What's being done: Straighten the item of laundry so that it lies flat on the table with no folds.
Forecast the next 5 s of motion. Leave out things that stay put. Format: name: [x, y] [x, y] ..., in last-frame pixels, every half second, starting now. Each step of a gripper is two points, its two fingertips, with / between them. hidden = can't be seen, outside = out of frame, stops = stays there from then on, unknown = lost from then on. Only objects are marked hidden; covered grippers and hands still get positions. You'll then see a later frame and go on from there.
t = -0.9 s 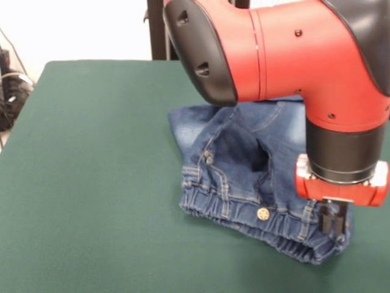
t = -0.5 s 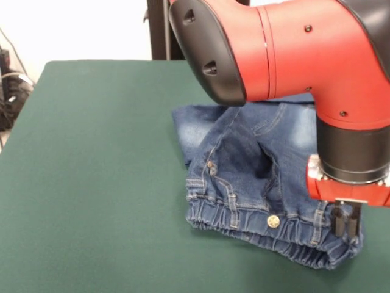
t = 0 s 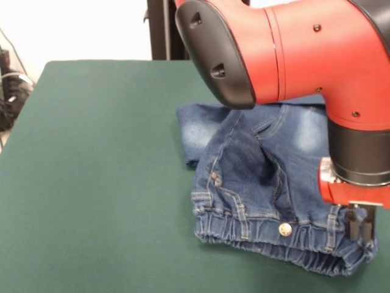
blue denim jeans: [282, 173] [286, 177] [290, 181] [294, 185] stops
gripper: [366, 241]/[366, 241] [376, 253]/[376, 253] [382, 264]/[382, 264] outside outside/[381, 268] outside outside/[383, 177] [382, 136]/[342, 134] [349, 113]/[313, 111] [341, 97]/[308, 96] [338, 94]/[308, 93]

